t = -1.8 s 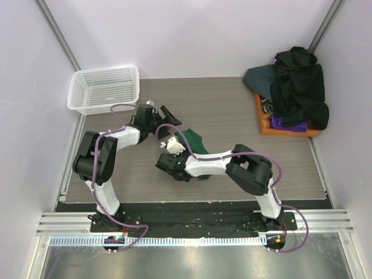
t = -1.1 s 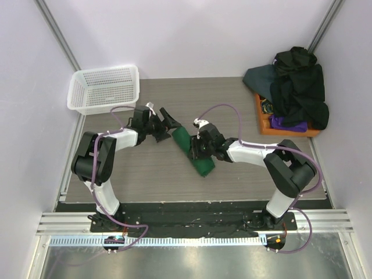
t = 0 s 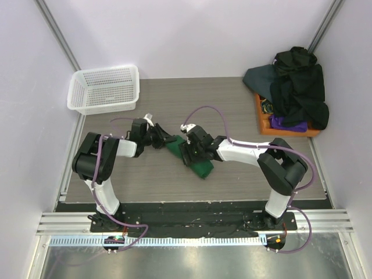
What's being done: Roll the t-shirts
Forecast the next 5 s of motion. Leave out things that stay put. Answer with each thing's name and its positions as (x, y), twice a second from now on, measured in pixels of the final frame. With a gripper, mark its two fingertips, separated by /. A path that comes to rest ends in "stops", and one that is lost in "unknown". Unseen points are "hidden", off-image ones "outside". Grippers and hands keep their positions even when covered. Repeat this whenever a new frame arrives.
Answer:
green rolled t-shirt: (190, 157) (190, 158) (188, 157) (187, 157) (187, 156) (185, 154) (186, 154) (185, 149) (177, 137) (152, 106) (143, 100)
robot's left gripper: (174, 141)/(175, 139) (171, 143)/(173, 142) (170, 142)/(171, 141) (169, 143)/(171, 141) (169, 142)/(171, 141) (168, 142)/(170, 140) (169, 141)/(170, 140) (167, 136)/(169, 135) (158, 123)/(160, 121) (133, 94)/(135, 92) (127, 88)/(129, 86)
robot's right gripper: (185, 162)/(196, 157) (191, 166)/(208, 159) (207, 159)/(223, 161) (204, 168)/(215, 174) (202, 166)/(212, 172) (200, 162)/(209, 167) (205, 163)/(205, 163) (204, 157)/(207, 157) (196, 145)/(199, 146) (170, 115)/(173, 115) (156, 108)/(159, 108)

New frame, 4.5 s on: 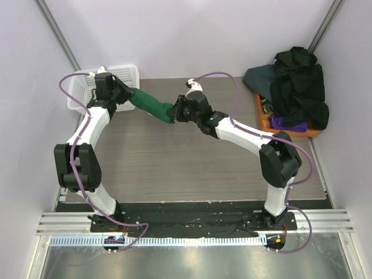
green rolled t-shirt: (151, 105) (143, 99) (145, 98) (157, 103) (172, 105) (157, 103) (151, 113) (151, 119) stops
white plastic basket: (104, 89) (104, 88) (105, 88) (133, 96) (150, 105) (152, 105) (151, 105) (151, 108) stops
robot's left gripper: (132, 93)/(134, 91) (128, 87)/(129, 85) (134, 90)/(135, 88) (156, 107)/(157, 105) (173, 108)/(175, 106) (138, 101)/(139, 99) (131, 104)/(133, 103) (131, 111)/(133, 109) (134, 118)/(136, 116) (130, 116)/(140, 110) (126, 108)/(132, 105)
robot's right gripper: (169, 113)/(171, 114) (156, 108)/(159, 108) (155, 103)/(157, 103) (155, 100)/(157, 99) (177, 99)/(180, 99) (170, 99)/(173, 99) (168, 117)/(170, 118) (167, 121)/(170, 122) (167, 124)/(170, 124) (165, 126)/(172, 126) (165, 117)/(173, 117)

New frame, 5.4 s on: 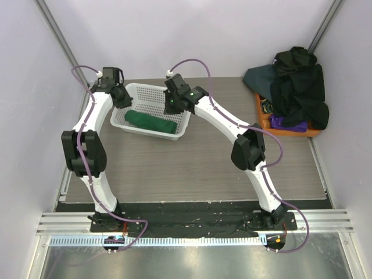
green rolled t-shirt: (151, 121) (150, 123) (148, 128) (147, 130) (147, 130) (147, 130) (147, 130) (147, 130) (147, 130) (143, 128) (121, 120)
white plastic basket: (151, 110) (151, 110) (151, 115) (151, 116) (151, 116) (151, 116) (151, 116) (151, 116) (151, 116) (145, 114) (122, 108)
robot's left gripper: (131, 105)/(131, 105) (133, 110)/(134, 110) (134, 121)/(134, 121) (130, 112)/(130, 112) (135, 122)/(135, 122) (136, 111)/(137, 111) (169, 117)/(173, 116) (183, 122)/(192, 123) (198, 130)/(204, 132) (194, 128)/(197, 128) (161, 110)/(165, 110)
robot's right gripper: (165, 114)/(165, 114) (164, 125)/(164, 125) (161, 131)/(161, 131) (157, 126)/(157, 126) (154, 130)/(154, 130) (155, 126)/(155, 126) (201, 103)/(201, 103) (249, 121)/(250, 121) (255, 129)/(256, 129) (256, 131)/(257, 131) (252, 132)/(253, 132)

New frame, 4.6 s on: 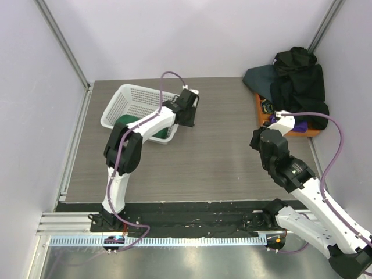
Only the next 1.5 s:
green rolled t-shirt: (142, 127) (117, 119) (110, 117) (110, 117)
white plastic basket: (143, 113) (118, 107) (111, 105) (111, 105)
robot's left gripper: (188, 124)/(192, 124) (158, 107)/(162, 107) (160, 112)/(177, 109) (156, 140)/(173, 139)
robot's right gripper: (255, 131)/(256, 131) (252, 133)/(253, 133) (240, 136)/(260, 142) (241, 144)/(260, 149)

